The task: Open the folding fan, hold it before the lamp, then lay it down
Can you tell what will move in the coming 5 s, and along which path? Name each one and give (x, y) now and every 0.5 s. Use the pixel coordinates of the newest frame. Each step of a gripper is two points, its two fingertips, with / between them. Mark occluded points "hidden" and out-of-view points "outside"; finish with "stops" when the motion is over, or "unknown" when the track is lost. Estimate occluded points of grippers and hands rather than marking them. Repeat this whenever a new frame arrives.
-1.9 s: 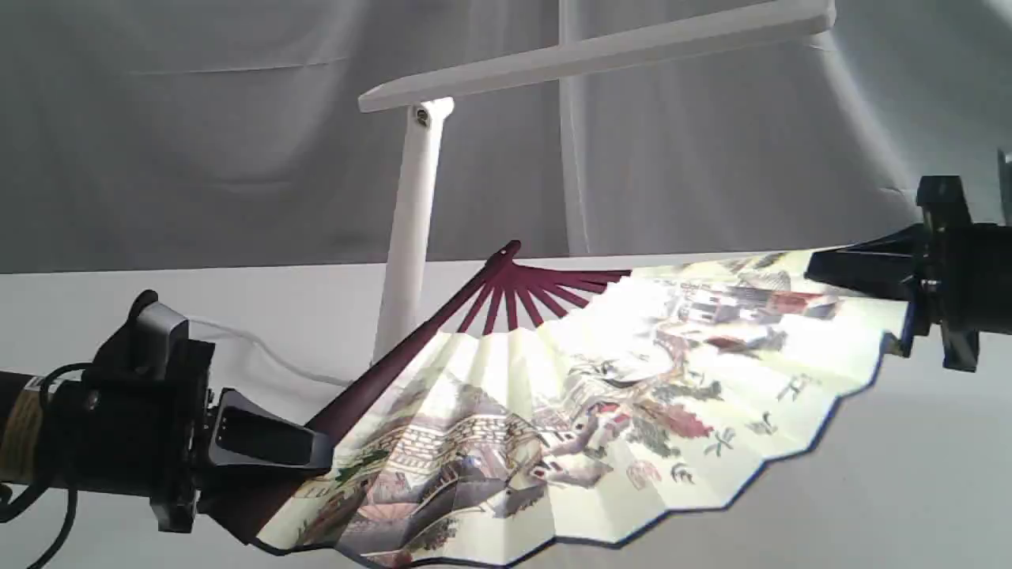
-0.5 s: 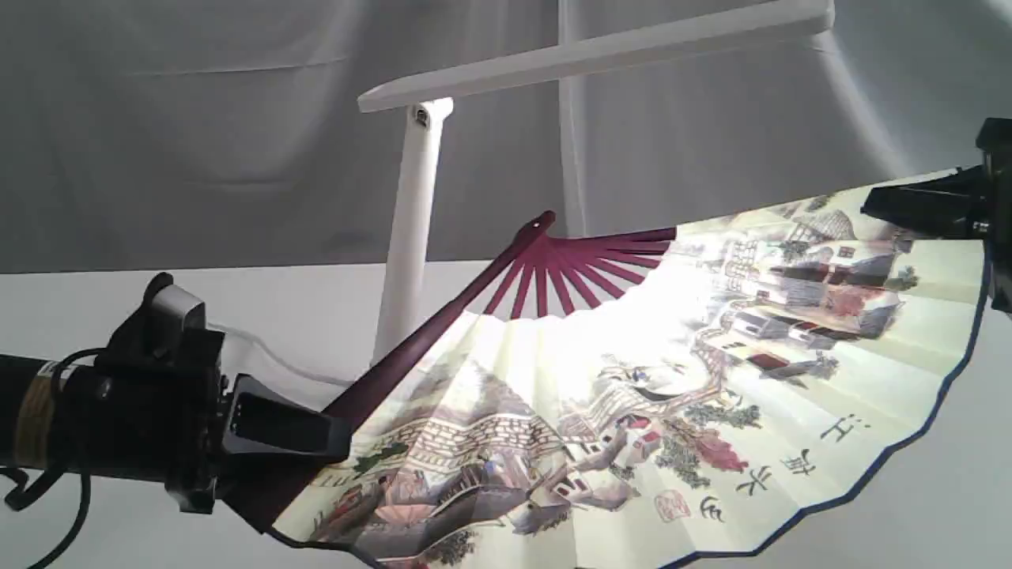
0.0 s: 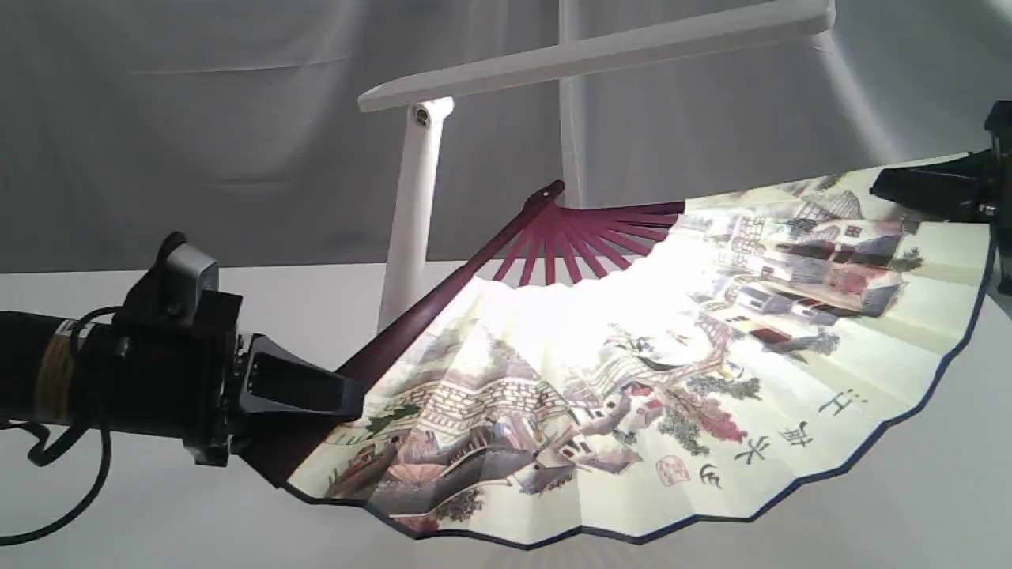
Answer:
painted folding fan: (636, 354) (645, 245) (657, 224) (670, 203) (674, 187) (677, 177) (677, 193) (677, 254) (683, 327) (698, 391) (705, 424)
robot's left gripper: (366, 412)/(367, 411) (385, 295)/(385, 293) (413, 267)/(413, 264) (415, 228)/(415, 225) (420, 210)/(420, 207) (420, 209)/(420, 207) (421, 219)/(422, 217) (430, 306)/(431, 304) (427, 381)/(428, 378) (450, 443)/(451, 441) (452, 471)/(453, 469)
robot's right gripper: (883, 180)/(885, 187) (909, 83)/(911, 90) (922, 73)/(924, 81) (932, 62)/(935, 71) (952, 21)/(955, 30) (953, 21)/(955, 30) (948, 34)/(950, 43) (940, 103)/(943, 112) (931, 175)/(935, 184) (929, 258)/(933, 267) (963, 280)/(968, 289)

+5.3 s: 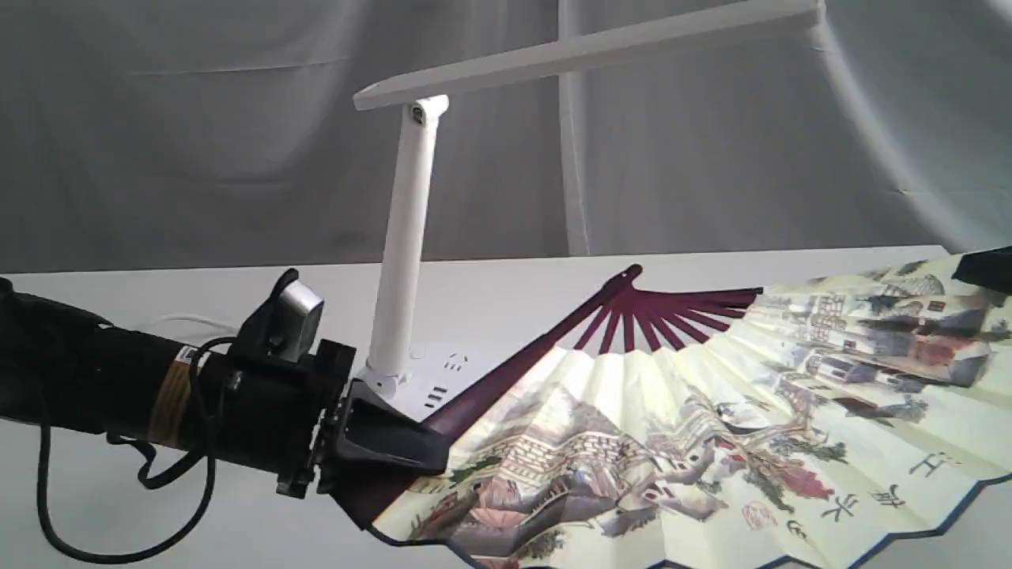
painted folding fan: (705, 424) (705, 424) (708, 428) (708, 428) (708, 428) (711, 444) (714, 460) (716, 473) (737, 482) (754, 488) (744, 484)
robot's left gripper: (452, 471)/(453, 469) (452, 471)/(453, 469) (452, 471)/(453, 469) (452, 470)/(453, 468) (452, 471)/(453, 469) (455, 492)/(456, 490) (455, 493)/(456, 491) (453, 495)/(454, 493) (485, 501)/(486, 499) (517, 495)/(519, 494) (519, 489)/(521, 488)
robot's right gripper: (963, 280)/(968, 289) (963, 280)/(968, 289) (963, 280)/(968, 288) (963, 280)/(968, 289) (963, 280)/(968, 289) (974, 296)/(978, 305) (967, 303)/(972, 312) (966, 337)/(973, 348) (988, 349)/(999, 362) (987, 387)/(1003, 404) (974, 411)/(1006, 443)

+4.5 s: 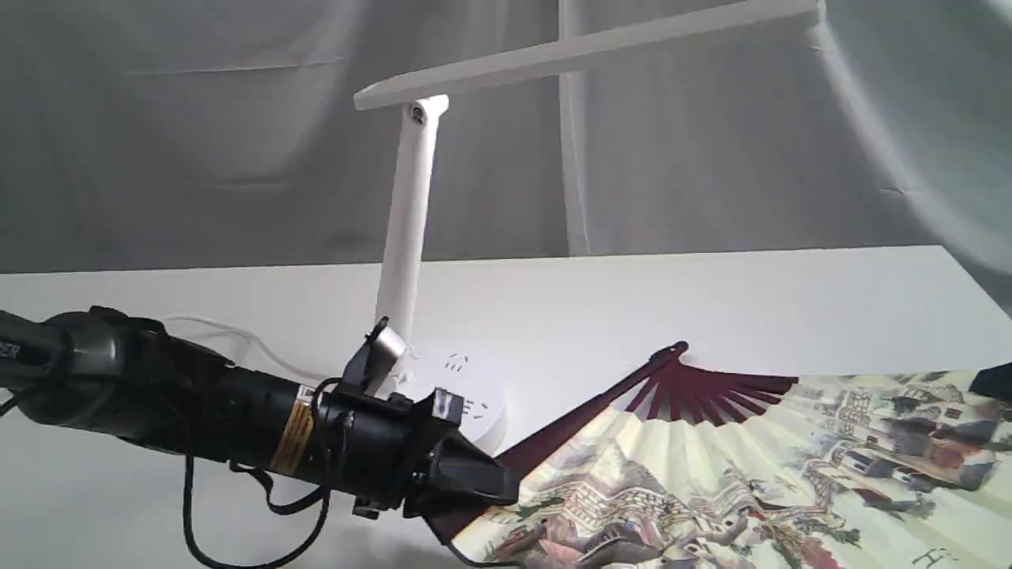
painted folding fan: (754, 488) (744, 484) (737, 486) (732, 492) stops
robot's left gripper: (517, 495)/(519, 494) (519, 489)/(521, 488) (517, 486)/(518, 485) (507, 502)/(511, 500) (473, 516)/(513, 495) (468, 447)/(502, 432) (466, 393)/(466, 393) (415, 328)/(415, 328) (294, 273)/(294, 273) (157, 243)/(157, 243) outside
robot's right gripper: (987, 387)/(1003, 404) (974, 411)/(1006, 443) (966, 343)/outside (943, 311)/(996, 362) (886, 315)/(931, 365) (850, 339)/(896, 383) (862, 323)/(905, 361) (835, 368)/(873, 389) (841, 380)/(876, 396) (878, 356)/(917, 369) (900, 359)/(912, 363)

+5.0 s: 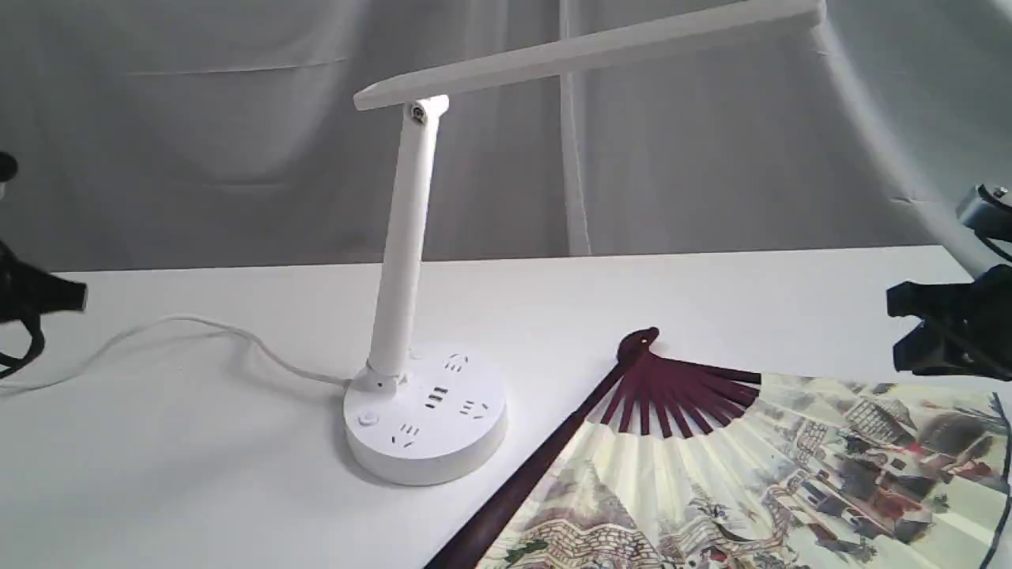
robot's left gripper: outside (92, 421)/(92, 421) (146, 462)/(147, 462) (78, 433)/(78, 433) (20, 460)/(20, 460) outside outside outside outside outside outside
robot's right gripper: (900, 359)/(912, 363) (959, 356)/(959, 356) (930, 392)/(930, 392) (950, 409)/(950, 409) (986, 408)/(986, 408) outside outside outside outside outside outside

